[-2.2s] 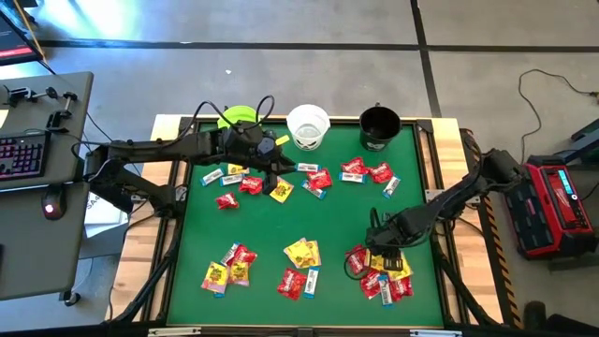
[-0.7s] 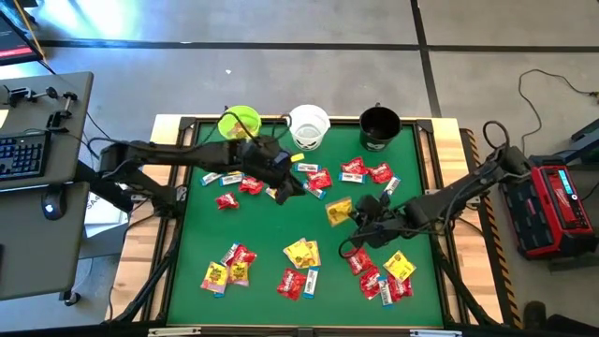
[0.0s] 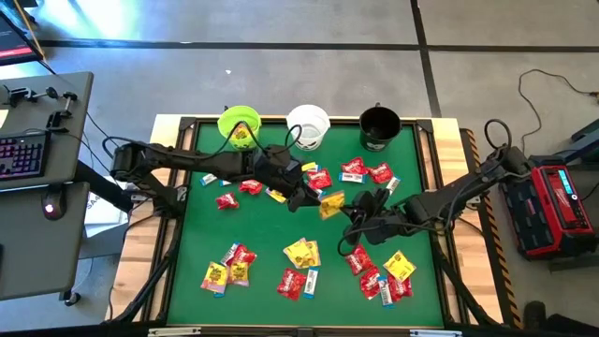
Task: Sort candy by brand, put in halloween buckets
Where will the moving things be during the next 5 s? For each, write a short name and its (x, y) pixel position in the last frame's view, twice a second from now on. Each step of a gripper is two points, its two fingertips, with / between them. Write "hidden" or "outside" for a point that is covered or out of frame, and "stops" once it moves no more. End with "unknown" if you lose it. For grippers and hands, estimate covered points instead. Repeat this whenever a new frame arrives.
yellow candy packet: (331, 205) (327, 203) (326, 203) (326, 192) (307, 154) (254, 130) (241, 127) (240, 129) (239, 130) (239, 130) hidden
robot's left gripper: (318, 196)/(320, 203) (320, 198)/(322, 204) (321, 197)/(321, 197) (322, 182)/(322, 182) (307, 145)/(307, 145) (250, 116)/(250, 116) (241, 116)/(241, 116) (244, 123)/(244, 123) (240, 121)/(243, 123) (240, 116)/(245, 120) (259, 137)/(259, 138)
robot's right gripper: (340, 208)/(340, 208) (335, 207)/(335, 207) (335, 209)/(335, 209) (331, 206)/(336, 199) (331, 191)/(338, 184) (331, 187)/(338, 180) (331, 186)/(339, 180) (332, 182)/(339, 177) (332, 182)/(339, 176) (331, 182)/(339, 177) (331, 193)/(335, 189)

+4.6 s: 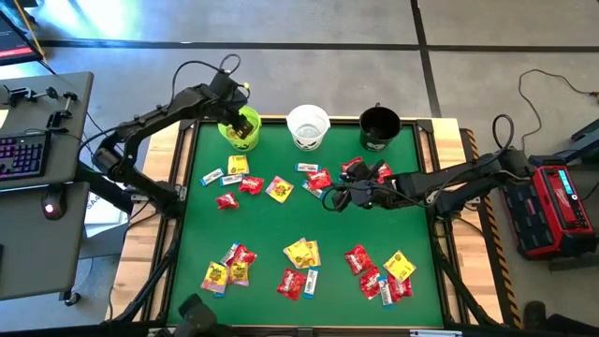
yellow candy packet: (299, 252) (299, 252) (299, 252) (299, 252) (299, 252) (299, 252) (300, 251) (304, 247) (302, 227) (269, 159) (242, 129)
robot's left gripper: (243, 122)/(247, 125) (264, 145)/(264, 145) (271, 200)/(271, 200) (274, 241)/(274, 241) (286, 251)/(284, 259) (290, 249)/(288, 262) (294, 243)/(293, 255) (295, 248)/(295, 249) (297, 231)/(297, 231) (264, 161)/(264, 161) (226, 125)/(226, 125)
robot's right gripper: (331, 183)/(339, 178) (331, 198)/(333, 195) (343, 216)/(343, 216) (340, 231)/(340, 231) (340, 231)/(340, 231) (341, 231)/(341, 231) (342, 231)/(342, 231) (342, 231)/(342, 231) (341, 229)/(341, 229) (335, 206)/(335, 206) (329, 188)/(329, 188)

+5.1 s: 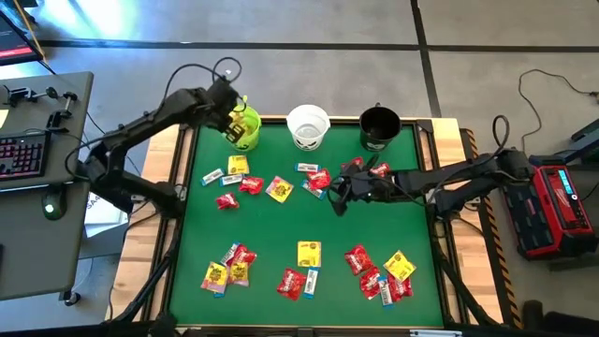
robot's left gripper: (227, 122)/(227, 122) (229, 125)/(229, 125) (237, 132)/(237, 132) (237, 131)/(240, 134) (236, 123)/(239, 126) (241, 126)/(241, 126) (251, 163)/(251, 163) (235, 217)/(235, 217) (213, 252)/(213, 253) (214, 260)/(213, 268) (218, 259)/(215, 270)
robot's right gripper: (328, 186)/(328, 186) (328, 184)/(328, 184) (329, 183)/(329, 183) (329, 183)/(329, 183) (329, 184)/(329, 184) (329, 188)/(329, 188) (334, 197)/(334, 197) stops

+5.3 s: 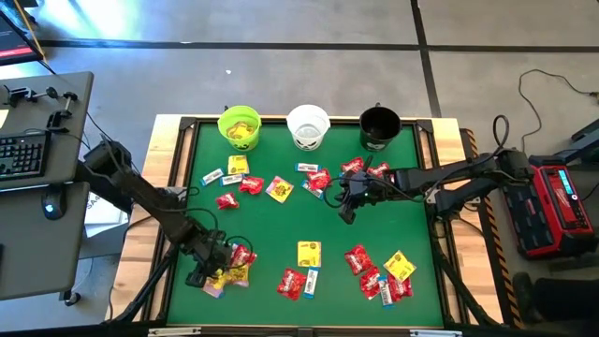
yellow and pink candy packet: (216, 283) (212, 284) (227, 262) (241, 240) (254, 216) (258, 185) (263, 155) (259, 133) (245, 125) (240, 123) (241, 128)
robot's left gripper: (217, 265)/(213, 275) (211, 271)/(209, 276) (206, 278)/(206, 278) (220, 256)/(220, 256) (248, 214)/(248, 214) (254, 176)/(254, 176) (257, 150)/(257, 150) (250, 138)/(250, 138) (234, 125)/(234, 125) (230, 122)/(230, 122) (234, 127)/(234, 127)

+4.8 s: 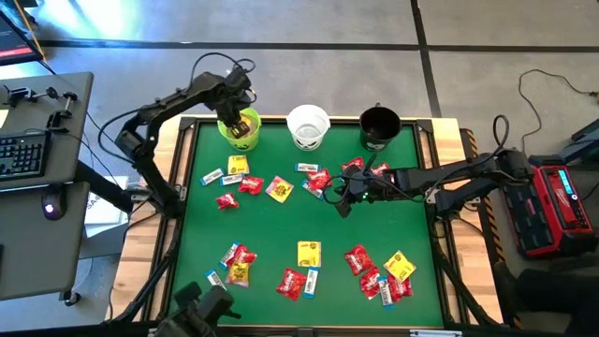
robot's left gripper: (233, 124)/(233, 124) (236, 127)/(236, 128) (240, 124)/(243, 130) (244, 108)/(249, 115) (264, 107)/(269, 114) (283, 124)/(286, 133) (294, 138)/(297, 146) (300, 152)/(302, 161) (301, 157)/(303, 166) stops
robot's right gripper: (334, 191)/(334, 191) (334, 191)/(334, 191) (334, 191)/(334, 191) (334, 191)/(334, 191) (334, 191)/(334, 191) (334, 201)/(337, 198) (342, 220)/(345, 215) (350, 246)/(353, 241) (381, 269)/(385, 264) (391, 268)/(394, 256) (391, 270)/(391, 256)

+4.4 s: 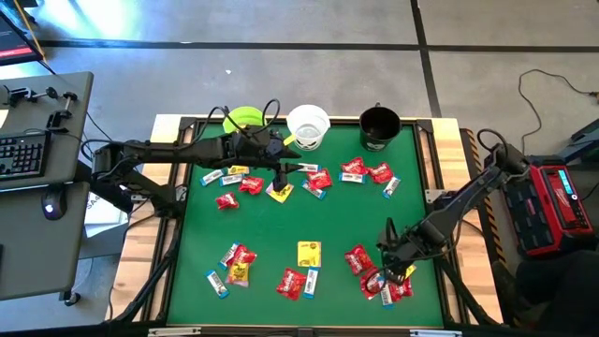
yellow candy packet: (399, 266) (399, 267) (399, 268) (399, 269) (380, 251) (362, 234) (343, 217) (329, 174) (328, 161) (326, 156) (326, 156)
robot's left gripper: (302, 157)/(303, 166) (302, 157)/(303, 166) (302, 157)/(303, 166) (301, 158)/(303, 166) (302, 159)/(303, 168) (303, 166)/(304, 175) (306, 172)/(307, 181) (311, 162)/(313, 175) (311, 161)/(314, 176) (313, 157)/(317, 172) (319, 158)/(322, 169)
robot's right gripper: (390, 269)/(395, 259) (392, 268)/(393, 255) (389, 271)/(389, 259) (386, 273)/(386, 265) (380, 270)/(380, 269) (367, 251)/(367, 251) (345, 205)/(345, 205) (337, 166)/(337, 166) (336, 153)/(336, 153) (336, 146)/(336, 146) (335, 146)/(335, 146)

